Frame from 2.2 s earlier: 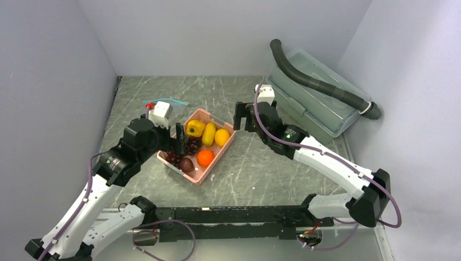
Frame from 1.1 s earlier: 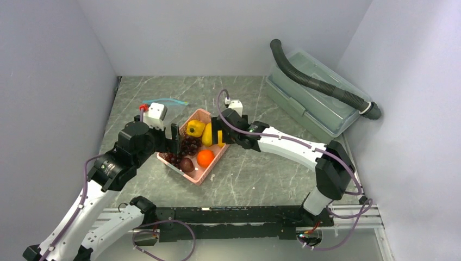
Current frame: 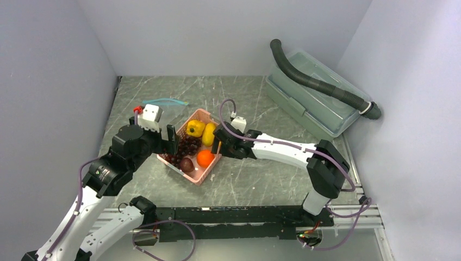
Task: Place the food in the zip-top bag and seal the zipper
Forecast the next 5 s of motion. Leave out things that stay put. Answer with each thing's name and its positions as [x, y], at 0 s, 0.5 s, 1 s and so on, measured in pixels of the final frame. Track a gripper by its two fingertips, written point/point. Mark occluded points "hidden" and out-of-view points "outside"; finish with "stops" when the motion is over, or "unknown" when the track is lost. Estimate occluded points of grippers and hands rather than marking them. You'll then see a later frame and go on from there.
pink basket of fruit: [197, 146] [197, 146] [193, 156] [200, 156] [221, 155] [236, 153] stops
robot's right gripper: [214, 150]/[231, 153] [214, 152]/[224, 154] [218, 152]/[219, 153] [225, 151]/[225, 151] [245, 149]/[245, 149] [259, 146]/[260, 146] [259, 145]/[265, 144] [257, 138]/[268, 137] [237, 142]/[248, 139] [215, 156]/[225, 152] [205, 164]/[216, 159]

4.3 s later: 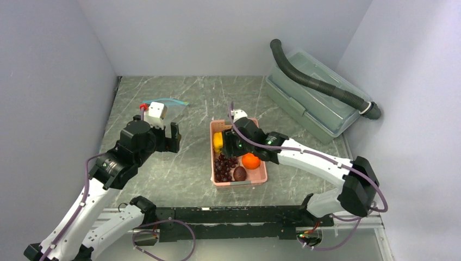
pink basket of fruit: [238, 153] [238, 153] [238, 153] [238, 153] [234, 147] [239, 144] [258, 143] [263, 144] stops
robot's left gripper: [157, 130]/[180, 135] [157, 130]/[180, 135] [157, 130]/[180, 135] [157, 130]/[180, 135] [156, 130]/[179, 135] [156, 130]/[179, 135] [157, 130]/[180, 135] [157, 130]/[180, 135] [157, 130]/[180, 135] [151, 130]/[175, 133] [146, 125]/[171, 126]
robot's right gripper: [223, 151]/[233, 147] [207, 162]/[217, 157] [206, 165]/[216, 160] [206, 160]/[215, 157] [213, 158]/[214, 158] [218, 156]/[218, 156] [237, 149]/[237, 149] [241, 150]/[241, 150] [236, 145]/[246, 145] [232, 140]/[244, 139] [232, 145]/[245, 144]

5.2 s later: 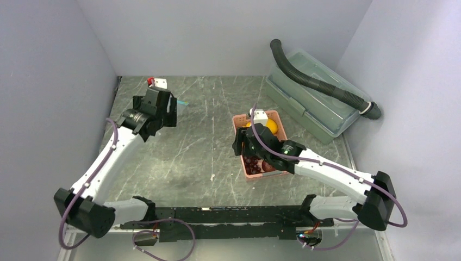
clear zip-top bag with blue zipper: [164, 121] [164, 121] [163, 121] [161, 120] [161, 120] [160, 121] [166, 127] [173, 133] [179, 137] [183, 138] [185, 139]
robot's left gripper: [144, 118]/[168, 119] [149, 122]/[168, 123] [150, 120]/[165, 121] [155, 121]/[160, 122] [158, 123]/[158, 123] [160, 119]/[160, 119] [167, 127]/[167, 127] [173, 132]/[173, 132] [177, 134]/[177, 134] [181, 133]/[181, 133] [183, 133]/[183, 133]
robot's right gripper: [234, 145]/[247, 143] [238, 144]/[252, 143] [240, 144]/[254, 142] [241, 145]/[255, 143] [242, 145]/[255, 143] [235, 148]/[247, 145] [223, 145]/[236, 142] [211, 145]/[224, 143] [189, 150]/[203, 146] [175, 151]/[190, 146] [173, 152]/[188, 147]

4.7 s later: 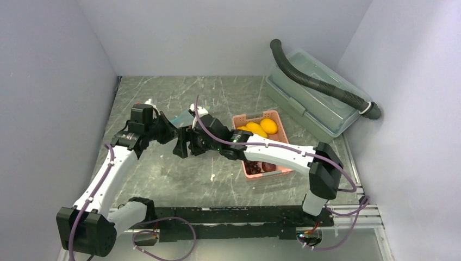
clear zip-top bag with blue zipper: [185, 139] [186, 139] [186, 138] [191, 142] [198, 146] [195, 150] [199, 159] [204, 167] [208, 175] stops
robot's left gripper: [182, 133]/[182, 133] [183, 133]/[183, 133] [182, 134]/[182, 134] [179, 138]/[185, 134] [176, 135]/[186, 130] [175, 133]/[187, 129] [175, 131]/[187, 128] [181, 129]/[192, 129] [188, 131]/[195, 132] [192, 135]/[197, 136] [202, 144]/[205, 146]
robot's right gripper: [174, 152]/[188, 147] [172, 150]/[186, 146] [181, 148]/[181, 148] [190, 153]/[190, 153] [201, 159]/[201, 159] [209, 165]/[209, 165] [221, 174]/[221, 174] [229, 182]/[229, 182] [236, 189]/[236, 189] stops

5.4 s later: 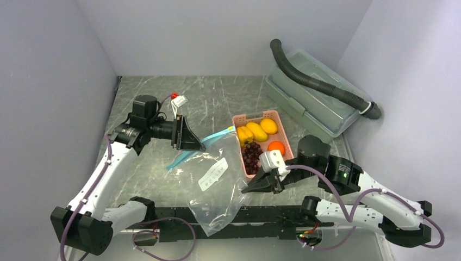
clear zip-top bag with blue zipper: [212, 177] [210, 173] [203, 162] [195, 151] [186, 142] [175, 139] [174, 140] [175, 142] [176, 144] [178, 143] [180, 142]
robot's left gripper: [204, 147]/[205, 149] [205, 148]/[205, 148] [203, 142]/[203, 142] [193, 135]/[193, 135] [182, 126]/[182, 126] [171, 125]/[171, 125] [168, 131]/[168, 131] stops
robot's right gripper: [241, 191]/[241, 190] [244, 189]/[244, 188] [239, 178]/[242, 164] [237, 162]/[248, 146] [218, 151]/[231, 137] [197, 145]/[211, 134] [175, 142]/[190, 131] [165, 144]/[180, 134] [163, 146]/[176, 137] [169, 144]/[175, 140] [175, 143]/[175, 143]

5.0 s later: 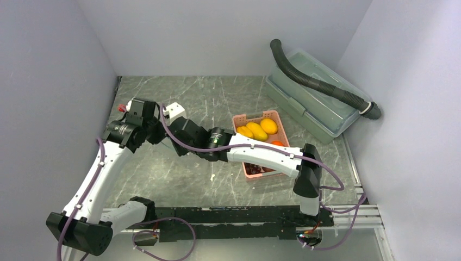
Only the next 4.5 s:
clear zip-top bag with blue zipper: [180, 142] [187, 143] [193, 142] [196, 141] [198, 140] [200, 138] [196, 136] stops
robot's left gripper: [168, 134]/[169, 132] [164, 133]/[174, 124] [169, 135]/[179, 127] [173, 139]/[181, 132] [175, 142]/[183, 136] [179, 142]/[182, 140] [181, 141]/[181, 141] [180, 135]/[180, 135] stops
robot's right gripper: [175, 143]/[175, 143] [187, 144]/[187, 144] [192, 140]/[192, 140] [195, 138]/[195, 138] [196, 136]/[196, 136] [196, 137]/[196, 137] [200, 134]/[200, 134] [192, 138]/[205, 132] [183, 132]/[198, 125] [180, 135]/[195, 128]

